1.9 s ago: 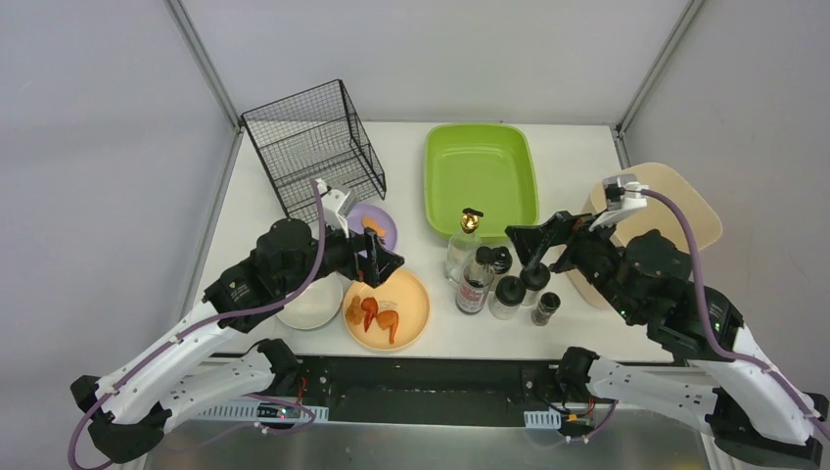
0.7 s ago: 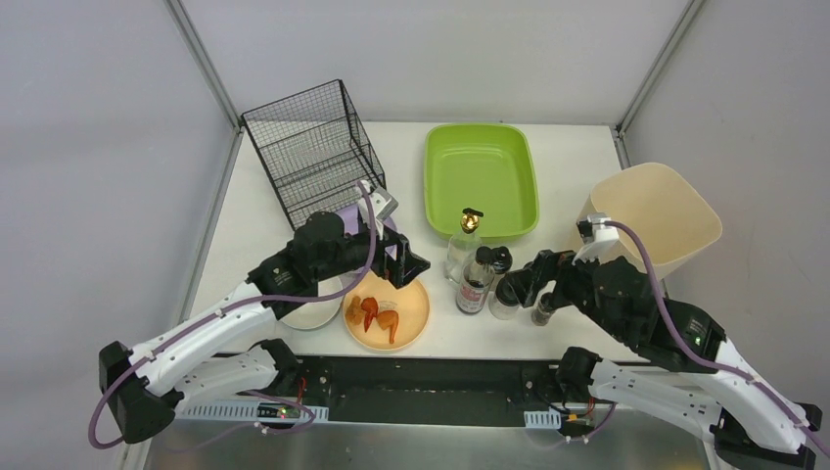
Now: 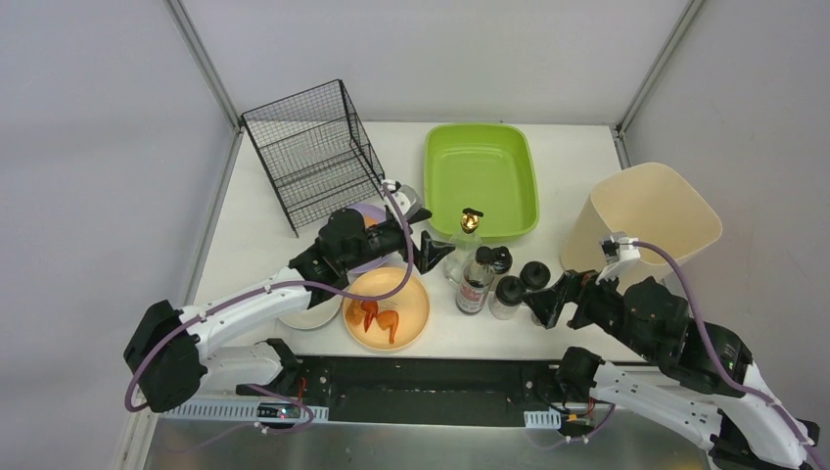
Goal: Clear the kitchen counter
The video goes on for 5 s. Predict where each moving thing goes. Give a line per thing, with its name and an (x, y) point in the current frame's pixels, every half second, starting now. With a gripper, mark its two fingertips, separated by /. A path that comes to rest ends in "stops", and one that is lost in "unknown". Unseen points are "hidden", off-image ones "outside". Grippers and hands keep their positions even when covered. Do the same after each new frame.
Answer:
clear glass bottle with gold spout: (462, 249) (462, 249) (462, 249) (463, 248) (464, 248) (459, 250) (441, 246) (419, 219) (395, 175) (380, 145) hidden
robot's left gripper: (433, 212)/(455, 244) (450, 212)/(469, 241) (463, 208)/(480, 233) (476, 216)/(485, 232) (481, 219)/(487, 229) (476, 218)/(481, 227) (451, 211)/(457, 220) (426, 179)/(435, 188) (393, 127)/(404, 133) (373, 81)/(385, 86) (354, 43)/(367, 46)
robot's right gripper: (524, 294)/(557, 285) (528, 296)/(560, 287) (531, 298)/(562, 291) (530, 299)/(561, 292) (529, 300)/(560, 294) (534, 302)/(564, 300) (544, 296)/(574, 294) (518, 286)/(552, 279) (495, 285)/(527, 273) (483, 292)/(513, 276) (483, 299)/(511, 280)

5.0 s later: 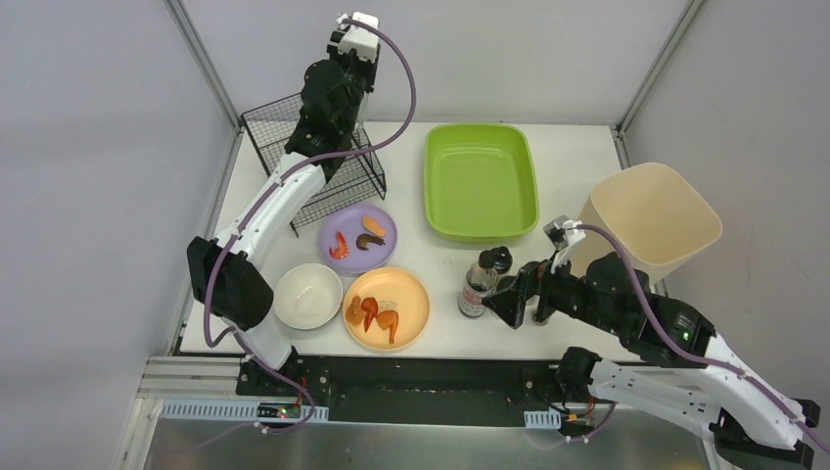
robot's left gripper: (353, 40)/(366, 43) (332, 13)/(345, 15) (312, 21)/(324, 22) (319, 38)/(330, 38) (323, 58)/(334, 58) (318, 79)/(328, 78) (310, 86)/(335, 82) (295, 84)/(329, 79) (311, 98)/(351, 97) (379, 152)/(411, 164) (444, 226)/(467, 249)
robot's right gripper: (483, 299)/(511, 280) (468, 307)/(492, 285) (458, 305)/(483, 284) (460, 305)/(485, 284) (464, 304)/(489, 284) (462, 304)/(488, 284) (460, 304)/(486, 285) (466, 303)/(491, 285) (492, 286)/(522, 274) (517, 274)/(554, 270) (533, 265)/(573, 266)

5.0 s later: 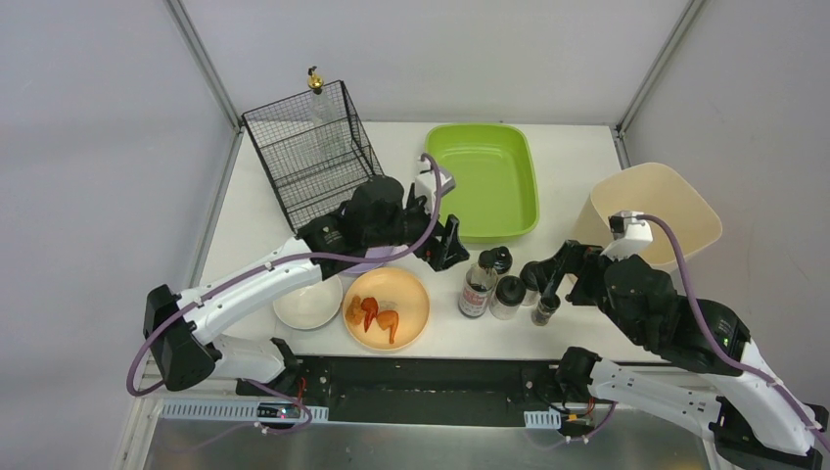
red-labelled bottle with black cap: (477, 286) (477, 286) (477, 286) (477, 286) (473, 282) (461, 274) (435, 230) (380, 178) (324, 135) (294, 110) hidden
robot's left gripper: (448, 230)/(469, 253) (471, 260)/(488, 290) (477, 259)/(492, 287) (490, 258)/(502, 279) (493, 259)/(499, 270) (479, 253)/(486, 263) (450, 199)/(460, 208) (377, 136)/(390, 142) (312, 87)/(326, 89) (275, 57)/(290, 57) (255, 45)/(269, 44)
robot's right gripper: (533, 264)/(574, 266) (533, 264)/(573, 267) (530, 266)/(570, 269) (527, 270)/(566, 272) (528, 271)/(567, 273) (527, 271)/(567, 273) (518, 268)/(557, 269) (510, 267)/(549, 266) (501, 272)/(538, 267) (491, 276)/(528, 266) (483, 275)/(519, 263)

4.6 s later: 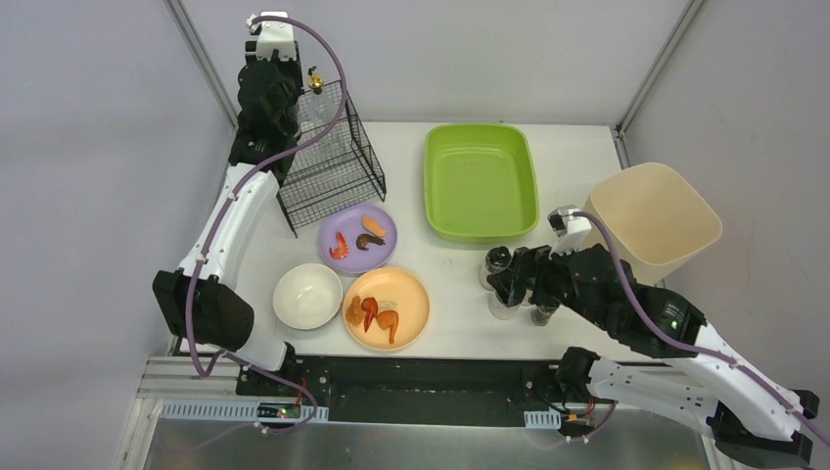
red-labelled bottle with black cap: (288, 104) hidden hidden hidden hidden hidden hidden hidden (279, 151) stops
robot's left gripper: (268, 53)/(282, 52) (250, 45)/(264, 43) (250, 58)/(263, 56) (264, 92)/(276, 89) (265, 112)/(277, 110) (264, 119)/(275, 116) (254, 128)/(283, 119) (239, 139)/(278, 123) (280, 170)/(317, 157) (365, 197)/(399, 201) (432, 232)/(463, 245)
robot's right gripper: (489, 276)/(525, 265) (482, 276)/(517, 263) (476, 280)/(511, 266) (474, 283)/(509, 270) (476, 287)/(510, 274) (477, 289)/(510, 277) (478, 288)/(510, 278) (482, 287)/(516, 277) (493, 283)/(529, 277) (503, 286)/(541, 283) (519, 288)/(559, 287)

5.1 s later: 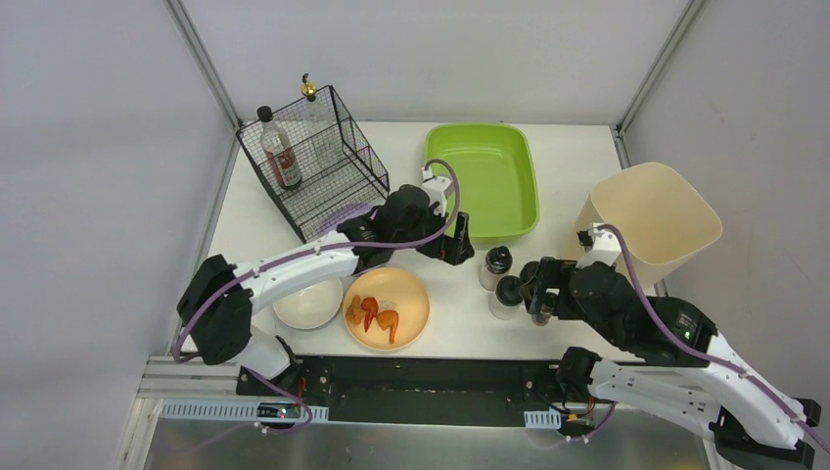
black-lidded shaker jar with beige contents: (495, 267) (495, 267) (495, 267) (495, 267) (494, 267) (482, 269) (454, 254) (408, 208) (341, 169) (300, 158) (293, 162)
robot's left gripper: (443, 238)/(474, 251) (476, 241)/(509, 257) (484, 246)/(518, 263) (486, 248)/(518, 266) (491, 251)/(510, 262) (482, 253)/(501, 265) (453, 240)/(474, 252) (393, 187)/(416, 192) (320, 149)/(344, 146) (274, 144)/(297, 136) (276, 155)/(297, 147)
robot's right gripper: (523, 288)/(563, 289) (526, 286)/(566, 290) (529, 286)/(569, 291) (529, 286)/(568, 291) (528, 286)/(568, 292) (526, 287)/(565, 292) (522, 285)/(560, 290) (513, 285)/(550, 288) (500, 288)/(537, 287) (493, 293)/(528, 290) (490, 295)/(524, 291)

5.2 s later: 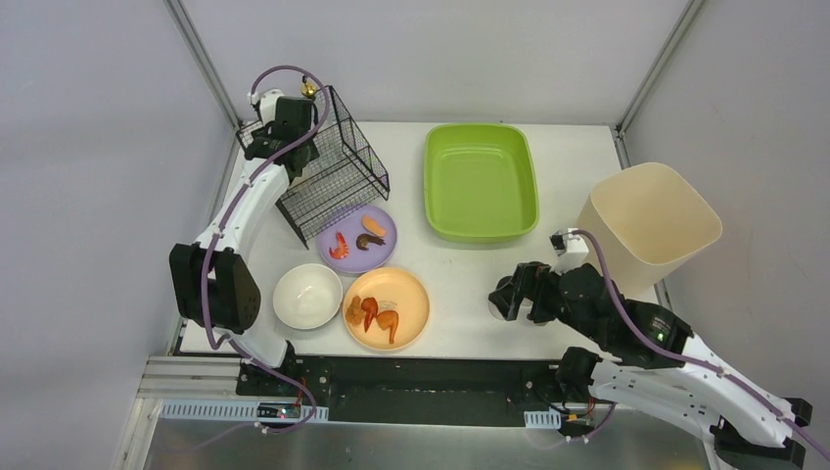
black-lidded shaker jar with beige contents: (296, 165) (301, 183) (300, 186) (300, 188) hidden (300, 188) stops
robot's left gripper: (280, 160)/(300, 151) (285, 173)/(304, 165) (285, 181)/(306, 171) (275, 179)/(310, 163) (310, 173)/(351, 165) (384, 202)/(423, 212) (455, 261)/(485, 287) (489, 276)/(517, 307) (502, 277)/(528, 307) (503, 280)/(526, 307) (503, 278)/(519, 296)
robot's right gripper: (491, 295)/(525, 291) (492, 297)/(526, 294) (492, 297)/(526, 294) (493, 297)/(526, 294) (496, 291)/(532, 289) (525, 271)/(564, 277) (550, 267)/(591, 278) (558, 264)/(599, 278) stops

